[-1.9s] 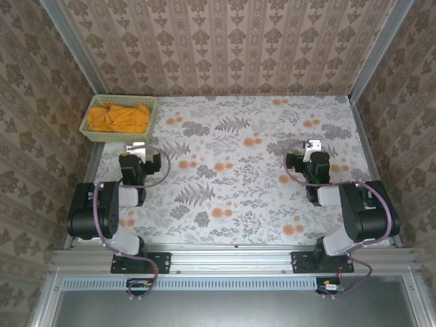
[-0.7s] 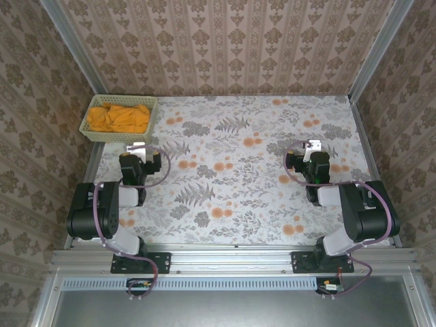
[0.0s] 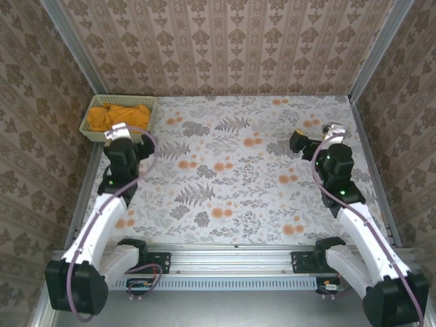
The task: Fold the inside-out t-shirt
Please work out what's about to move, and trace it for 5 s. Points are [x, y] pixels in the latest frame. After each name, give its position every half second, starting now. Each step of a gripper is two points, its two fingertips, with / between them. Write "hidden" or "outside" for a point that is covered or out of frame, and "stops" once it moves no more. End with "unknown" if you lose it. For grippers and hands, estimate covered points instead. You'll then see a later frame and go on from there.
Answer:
orange t-shirt: [119, 118] [119, 118] [119, 118] [119, 118] [125, 109] [138, 85] [172, 76] [227, 155] [230, 159] [229, 160] [225, 163]
left gripper: [108, 142]/[147, 133] [114, 119]/[142, 113] [123, 111]/[143, 104] [131, 112]/[139, 109] [132, 88]/[136, 87] [134, 45]/[138, 44] [166, 25]/[170, 25] [230, 122]/[233, 125] [215, 155]/[216, 170] [208, 165]/[209, 176] [201, 174]/[201, 182]
right gripper: [298, 131]/[332, 141] [293, 148]/[318, 156] [283, 151]/[298, 161] [283, 153]/[298, 165] [285, 155]/[299, 168] [287, 157]/[301, 170] [290, 160]/[302, 174] [292, 164]/[299, 178] [268, 170]/[268, 186] [262, 158]/[260, 174] [253, 149]/[251, 163]

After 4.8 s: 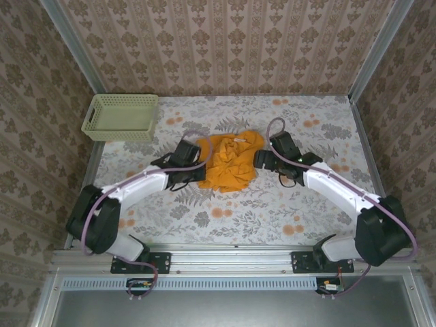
orange t-shirt: [228, 160] [221, 167] [219, 171] [234, 162] [242, 166] [245, 179] [245, 179] [243, 176] [237, 178] [233, 180] [233, 180]
left gripper: [204, 170]/[204, 180] [196, 179]/[196, 186] [188, 183]/[189, 186] [187, 163]/[188, 166] [205, 159]/[204, 168] [236, 167]/[232, 185] [241, 173]/[239, 179] [207, 171]/[207, 175] [179, 181]/[180, 184] [160, 191]/[161, 194] [159, 191]/[161, 193]
right gripper: [258, 151]/[255, 167] [245, 148]/[244, 157] [241, 148]/[241, 152] [273, 161]/[272, 166] [284, 177]/[283, 181] [281, 195]/[279, 198] [281, 195]/[280, 198] [281, 189]/[279, 197] [290, 174]/[286, 186] [297, 161]/[293, 173] [295, 163]/[294, 167]

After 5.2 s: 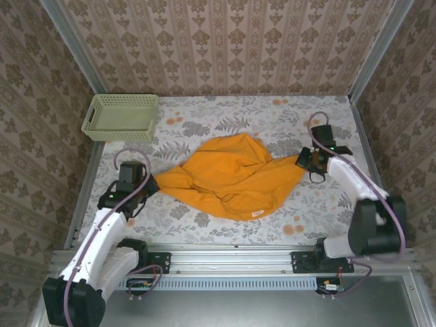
orange t-shirt: [232, 179] [236, 159] [236, 154] [238, 180] [237, 185] [232, 160] [240, 166] [242, 181] [246, 164] [244, 161] [244, 161]
left gripper: [155, 180]/[157, 183] [122, 147]/[125, 149] [82, 135]/[87, 136] [100, 112]/[104, 114] [100, 104]/[104, 107] [74, 120]/[78, 122] [61, 103]/[66, 105] [146, 97]/[149, 99] [169, 103]/[171, 106] [163, 80]/[175, 83] [184, 107]/[192, 117]
right gripper: [299, 159]/[298, 162] [356, 138]/[354, 140] [390, 137]/[385, 139] [371, 121]/[367, 124] [368, 115]/[364, 118] [387, 125]/[383, 128] [410, 114]/[405, 117] [328, 111]/[325, 114] [308, 109]/[306, 112] [302, 94]/[313, 100] [284, 126]/[286, 138]

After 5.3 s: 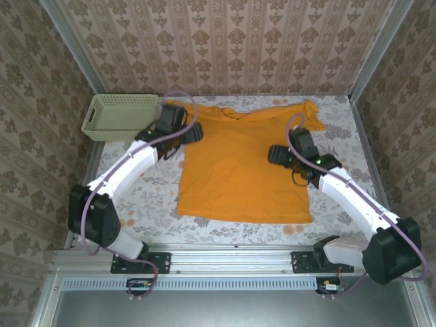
left gripper: [196, 123]/[202, 138] [237, 201]/[229, 214] [247, 218]/[237, 229] [248, 221]/[239, 228] [243, 221]/[239, 224] [242, 220]/[239, 222] [243, 211]/[240, 214] [244, 195]/[241, 198] [245, 185]/[243, 188] [246, 176]/[244, 178] [248, 166]/[246, 168]
right gripper: [273, 146]/[269, 161] [278, 186]/[274, 200] [283, 192]/[278, 206] [285, 193]/[280, 207] [286, 195]/[282, 208] [286, 194]/[281, 208] [282, 194]/[277, 207] [264, 201]/[263, 215] [242, 214]/[245, 228] [231, 213]/[236, 225] [230, 198]/[235, 209]

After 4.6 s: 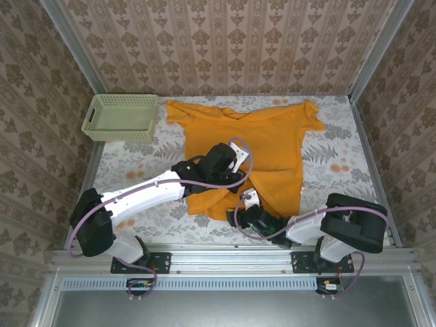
orange t-shirt: [245, 158] [245, 156] [245, 157] [244, 155] [245, 152] [248, 150] [241, 160] [234, 170] [233, 173] stops
left gripper: [246, 174]/[244, 176] [249, 163]/[247, 166] [246, 153]/[244, 156] [254, 145]/[252, 149] [259, 139]/[257, 142] [252, 132]/[250, 136] [229, 127]/[228, 131] [205, 122]/[205, 126] [202, 128]/[201, 131] [203, 135]/[202, 138] [202, 136]/[201, 139]
right gripper: [228, 212]/[234, 223] [231, 195]/[236, 205] [230, 169]/[237, 167] [225, 146]/[232, 142] [220, 124]/[226, 120] [219, 113]/[224, 112] [232, 138]/[236, 145] [245, 163]/[247, 178] [245, 175]/[248, 190] [242, 182]/[245, 195] [239, 181]/[240, 191]

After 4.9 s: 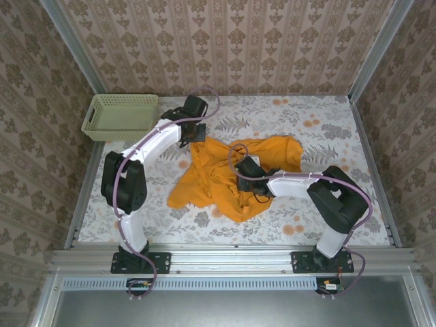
orange t-shirt: [234, 175] [236, 177] [237, 178] [237, 181] [237, 185] [236, 189] [239, 192] [234, 188] [232, 187] stops
left gripper: [202, 136]/[201, 140] [202, 135]/[200, 138] [201, 133]/[200, 137] [204, 138]/[203, 144] [208, 144]/[206, 155] [212, 150]/[210, 165] [240, 171]/[238, 177] [215, 170]/[214, 173] [215, 169]/[215, 172] [218, 168]/[218, 171] [216, 165]/[216, 169]
right gripper: [238, 180]/[240, 191] [240, 185]/[242, 192] [242, 190]/[244, 194] [246, 187]/[247, 191] [250, 183]/[251, 186] [255, 179]/[255, 182] [253, 178]/[254, 182] [264, 183]/[265, 192] [251, 182]/[254, 195] [233, 178]/[237, 192] [225, 179]/[228, 185]

